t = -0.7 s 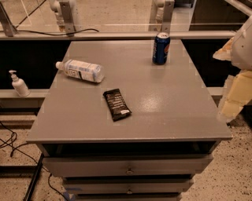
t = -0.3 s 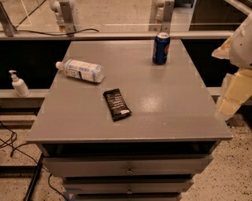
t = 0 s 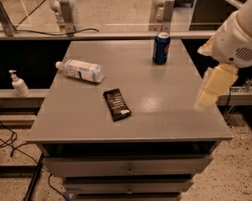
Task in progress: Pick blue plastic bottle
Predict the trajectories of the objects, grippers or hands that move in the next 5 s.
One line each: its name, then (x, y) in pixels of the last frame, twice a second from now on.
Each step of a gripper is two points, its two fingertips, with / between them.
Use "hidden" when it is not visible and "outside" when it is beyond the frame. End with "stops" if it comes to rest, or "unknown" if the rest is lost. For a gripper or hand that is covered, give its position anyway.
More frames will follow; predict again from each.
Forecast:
robot gripper: (199, 109)/(198, 51) (159, 97)/(167, 49) (137, 89)/(151, 46) (125, 83)/(142, 42) (112, 77)/(133, 38) (86, 68)/(109, 34) (73, 68)/(95, 37) (69, 74)/(88, 44) (70, 79)/(87, 51) (72, 77)/(79, 64) (74, 78)/(80, 65)

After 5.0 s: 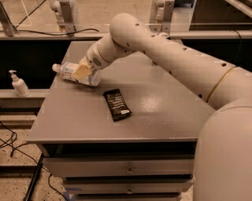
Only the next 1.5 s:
clear plastic bottle with blue-white label: (78, 74) (78, 74) (89, 64) (104, 49)
robot gripper: (74, 78)/(80, 65) (74, 78)/(80, 65) (85, 68)/(91, 54) (99, 53)/(106, 39)

